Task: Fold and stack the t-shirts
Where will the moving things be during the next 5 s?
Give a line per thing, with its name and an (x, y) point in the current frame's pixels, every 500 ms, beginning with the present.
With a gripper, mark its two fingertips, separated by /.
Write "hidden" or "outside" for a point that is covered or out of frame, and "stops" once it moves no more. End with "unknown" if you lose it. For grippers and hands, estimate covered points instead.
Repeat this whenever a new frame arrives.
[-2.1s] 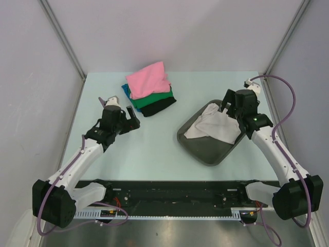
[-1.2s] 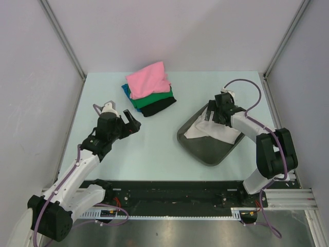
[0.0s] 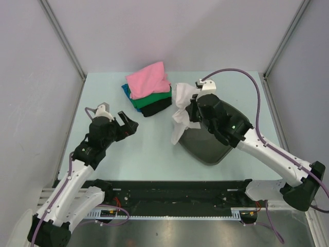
white t-shirt: (185, 110) (153, 147) (150, 151) stops
dark green plastic bin: (213, 132) (213, 132) (214, 132) (220, 126) (237, 107) (243, 98) (242, 98) (248, 95) (259, 90) stops
robot's left gripper: (122, 130)/(136, 123) (115, 127)/(130, 120) (118, 129)/(133, 122) (118, 128)/(133, 121) (120, 129)/(135, 122) (121, 128)/(135, 122) (121, 128)/(135, 122) (121, 129)/(136, 123) (120, 128)/(136, 122) (118, 125)/(134, 119) (119, 129)/(134, 123)
robot's right gripper: (189, 108)/(190, 108) (146, 139)/(161, 130) (168, 154)/(184, 146) (178, 160)/(194, 156) (224, 130)/(241, 136) (207, 120)/(224, 125) (192, 115)/(207, 120) (215, 104)/(229, 111) (221, 96)/(234, 103) (219, 89)/(232, 96) (184, 99)/(201, 102)

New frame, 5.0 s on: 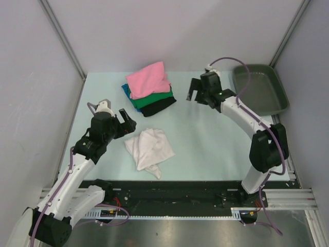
white t-shirt: (150, 151) (150, 151) (150, 151) (153, 144) (174, 121) (199, 144) (199, 144) (199, 144) (197, 140) (188, 131) (161, 130)
robot's left gripper: (119, 128)/(134, 122) (117, 136)/(132, 129) (112, 138)/(127, 130) (113, 138)/(128, 130) (115, 138)/(129, 130) (124, 139)/(137, 133) (137, 141)/(149, 137) (157, 127)/(169, 124) (169, 130)/(170, 130) (165, 105)/(165, 105) (148, 136)/(148, 136)
robot's right gripper: (189, 97)/(206, 101) (156, 135)/(171, 133) (152, 144)/(160, 142) (155, 134)/(155, 134) (226, 88)/(226, 88) (232, 120)/(253, 127) (198, 121)/(216, 123) (192, 123)/(210, 124) (207, 122)/(224, 125) (217, 126)/(234, 130) (214, 127)/(231, 132)

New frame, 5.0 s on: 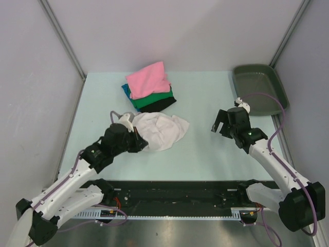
white t-shirt: (158, 130) (180, 151) (195, 165) (195, 165) (195, 165) (195, 165) (195, 165) (195, 165) (194, 160) (204, 149) (209, 150)
robot's left gripper: (148, 142)/(148, 142) (224, 167)/(224, 167) (219, 160)/(234, 170) (148, 128)/(164, 128) (147, 137)/(161, 135) (147, 138)/(162, 136) (147, 139)/(161, 137) (147, 139)/(161, 137) (150, 130)/(163, 128) (161, 122)/(174, 121) (194, 124)/(208, 125)
robot's right gripper: (213, 126)/(230, 132) (217, 125)/(234, 131) (228, 122)/(245, 130) (194, 155)/(209, 153) (202, 179)/(210, 177) (200, 181)/(210, 179) (198, 182)/(207, 180) (207, 180)/(207, 180) (216, 126)/(216, 126) (268, 104)/(268, 104) (270, 110)/(270, 110)

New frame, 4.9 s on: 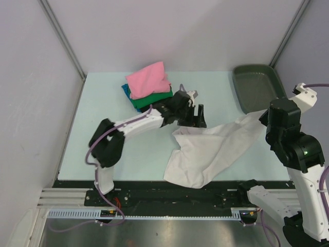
white t-shirt: (209, 150) (208, 151) (206, 150) (198, 142) (195, 152) (195, 154) (195, 154) (195, 155) (195, 155) (195, 155) (193, 149)
robot's left gripper: (192, 125)/(205, 126) (195, 131)/(204, 133) (195, 131)/(195, 131) (155, 103)/(155, 103) (156, 150)/(158, 150) (147, 150)/(163, 147) (155, 159)/(169, 158) (152, 154)/(165, 152) (157, 154)/(163, 154) (160, 154)/(160, 154) (155, 134)/(155, 134)
robot's right gripper: (271, 110)/(271, 110) (266, 114)/(266, 114) (268, 116)/(268, 116) (261, 114)/(261, 114) (254, 115)/(254, 115) (252, 118)/(252, 118) (251, 122)/(251, 122) (250, 124)/(250, 124) (250, 124)/(250, 124) (250, 124)/(250, 124) (244, 114)/(244, 114)

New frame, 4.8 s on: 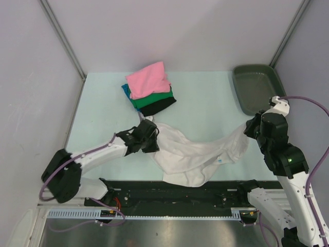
white t-shirt: (194, 154) (191, 138) (203, 168) (194, 178) (186, 175) (183, 159) (179, 139) (176, 134) stops
robot's left gripper: (159, 148)/(159, 148) (130, 108)/(130, 108) (64, 119)/(64, 119) (108, 110)/(108, 110) (131, 123)/(131, 123) (125, 113)/(125, 113) (123, 96)/(123, 96) (120, 94)/(120, 94) (115, 91)/(126, 81) (107, 97)/(119, 86) (102, 129)/(116, 119)
robot's right gripper: (248, 121)/(248, 121) (252, 97)/(252, 97) outside (264, 95)/(264, 95) (225, 108)/(225, 108) (222, 97)/(222, 97) (222, 70)/(222, 70) (211, 67)/(211, 67) (199, 64)/(214, 68) (192, 70)/(209, 72) (143, 152)/(157, 146)

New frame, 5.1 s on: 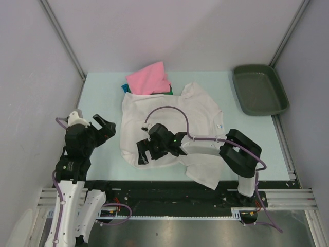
robot's left gripper: (99, 133)/(114, 124) (98, 139)/(113, 129) (98, 139)/(113, 129) (98, 139)/(114, 130) (97, 139)/(113, 130) (99, 139)/(115, 130) (116, 144)/(131, 137) (121, 139)/(135, 131) stops
robot's right gripper: (139, 163)/(153, 156) (131, 163)/(144, 159) (128, 161)/(139, 158) (122, 159)/(134, 156) (109, 173)/(119, 166) (129, 166)/(141, 153) (199, 114)/(218, 117) (201, 94)/(212, 103) (188, 84)/(195, 94) (186, 88)/(194, 97) (185, 86)/(193, 95)

